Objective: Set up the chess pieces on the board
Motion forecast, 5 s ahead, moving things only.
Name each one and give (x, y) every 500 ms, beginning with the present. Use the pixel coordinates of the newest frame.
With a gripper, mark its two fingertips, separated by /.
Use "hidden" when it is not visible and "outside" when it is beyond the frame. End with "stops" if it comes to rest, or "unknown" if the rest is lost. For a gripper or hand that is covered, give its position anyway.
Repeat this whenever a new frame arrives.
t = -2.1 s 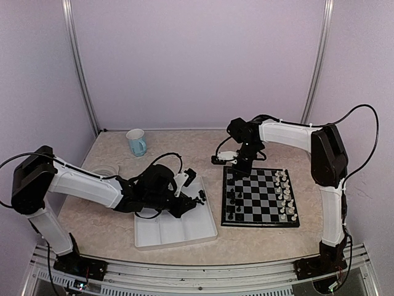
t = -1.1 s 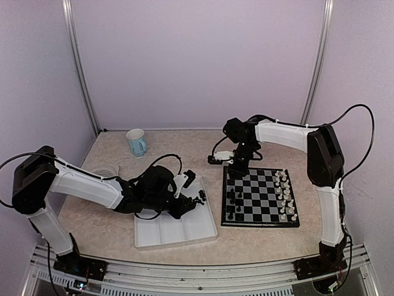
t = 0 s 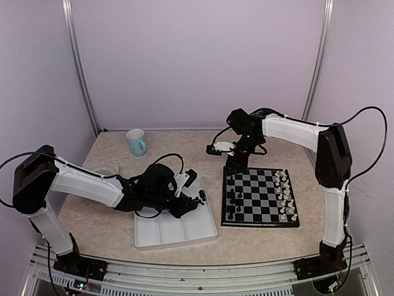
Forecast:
black chess pawn: hidden (206, 193) (208, 197) hidden hidden (229, 169) (229, 166) (230, 165) (230, 165) (234, 160) (240, 159)
robot's left gripper: (195, 205)/(196, 206) (206, 195)/(206, 196) (208, 201)/(209, 201) (209, 201)/(210, 201) (198, 186)/(204, 188) (217, 161)/(226, 165) (220, 159)/(229, 162) (228, 161)/(233, 162) (230, 162)/(234, 164) (231, 162)/(232, 163) (237, 153)/(238, 153)
robot's right gripper: (228, 175)/(229, 167) (225, 193)/(221, 182) (215, 201)/(210, 189) (211, 202)/(209, 196) (221, 190)/(220, 186) (232, 169)/(232, 167) (231, 169)/(231, 167) (231, 170)/(231, 167) (231, 170)/(231, 168) (231, 170)/(231, 167) (254, 179)/(256, 168)

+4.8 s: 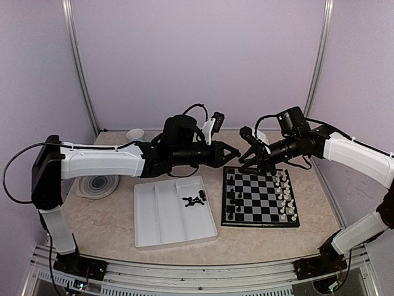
black chess pawn: (238, 154) (241, 163) hidden hidden hidden hidden hidden (239, 188) stops
robot's left gripper: (236, 153)/(237, 153) (240, 167)/(242, 167) (244, 187)/(246, 188) (241, 188)/(242, 188) (240, 188)/(242, 189) (238, 185)/(242, 188) (237, 178)/(246, 182) (184, 166)/(196, 170) (152, 170)/(169, 169) (148, 168)/(164, 166) (148, 170)/(164, 168)
robot's right gripper: (239, 171)/(240, 162) (262, 189)/(265, 178) (267, 188)/(272, 177) (267, 188)/(272, 177) (267, 188)/(271, 177) (266, 188)/(271, 177) (266, 188)/(271, 177) (263, 187)/(266, 178) (204, 180)/(205, 174) (189, 203)/(190, 196) (190, 204)/(191, 198)

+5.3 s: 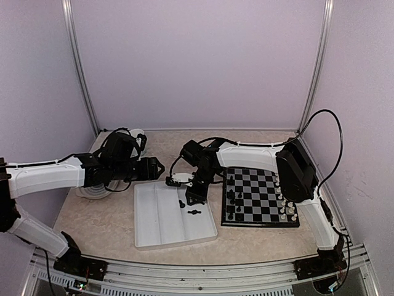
black chess piece: (182, 203) (182, 203) hidden (182, 191) (182, 191) (182, 190) (184, 190) (188, 187) (192, 181) (187, 170) (187, 169)
robot's left gripper: (148, 170)/(164, 168) (148, 171)/(164, 168) (149, 172)/(165, 169) (150, 172)/(166, 170) (151, 174)/(167, 172) (152, 174)/(167, 172) (152, 175)/(167, 172) (157, 169)/(171, 165) (169, 167)/(177, 160) (162, 167)/(169, 159) (180, 174)/(184, 167)
robot's right gripper: (189, 205)/(191, 199) (184, 206)/(185, 199) (182, 206)/(183, 199) (184, 199)/(186, 192) (183, 197)/(186, 190) (184, 193)/(186, 187) (185, 192)/(186, 189) (189, 189)/(191, 186) (193, 185)/(194, 182) (189, 171)/(190, 168) (188, 172)/(189, 169)

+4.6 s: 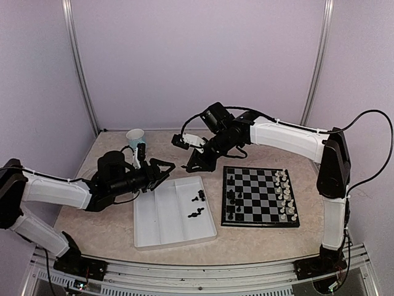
black chess piece: (186, 167) (188, 170) (187, 173) (200, 167) (215, 160) hidden hidden hidden hidden hidden (231, 186)
robot's left gripper: (168, 173)/(174, 165) (181, 175)/(185, 168) (184, 174)/(186, 171) (185, 174)/(186, 173) (211, 160)/(212, 159) (234, 173)/(236, 173) (237, 177)/(239, 178) (230, 180)/(231, 180) (228, 182)/(230, 182) (228, 182)/(230, 182) (225, 161)/(227, 161)
robot's right gripper: (189, 170)/(190, 167) (187, 173)/(188, 169) (187, 177)/(188, 173) (187, 178)/(188, 175) (221, 162)/(222, 154) (260, 172)/(264, 166) (262, 170)/(266, 163) (262, 170)/(266, 163) (262, 170)/(266, 164) (262, 171)/(265, 165) (256, 177)/(259, 171)

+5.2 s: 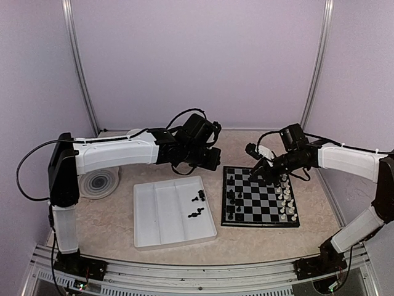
black chess piece: (232, 200) (232, 200) (232, 200) (232, 200) (232, 200) (231, 194) (229, 182) (229, 183) (231, 189) stops
robot's left gripper: (216, 160)/(217, 160) (192, 163)/(194, 164) (192, 166)/(193, 167) (193, 166)/(194, 166) (192, 168)/(194, 169) stops
robot's right gripper: (249, 180)/(251, 173) (238, 192)/(239, 185) (234, 198)/(234, 192) (235, 200)/(235, 193) (233, 203)/(233, 198) (232, 199)/(232, 197) (227, 181)/(228, 179) (230, 182)/(231, 180) (231, 186)/(232, 184) stops

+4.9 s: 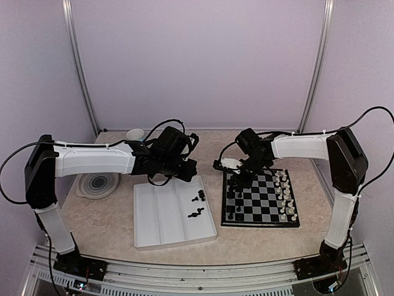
robot's left gripper: (193, 170)/(195, 170) (194, 172)/(196, 172) (233, 181)/(234, 182) (235, 195)/(236, 197) (232, 202)/(233, 203) (230, 199)/(231, 200) (230, 199)/(232, 200) (232, 199)/(234, 201) (230, 198)/(234, 201) (207, 155)/(219, 161) (176, 178)/(188, 181)
robot's right gripper: (232, 188)/(233, 184) (232, 188)/(234, 182) (256, 177)/(259, 171) (264, 178)/(268, 172) (263, 178)/(267, 171) (263, 179)/(266, 172) (262, 179)/(266, 173) (262, 180)/(266, 174) (262, 180)/(266, 174) (261, 180)/(264, 174) (221, 184)/(221, 177)

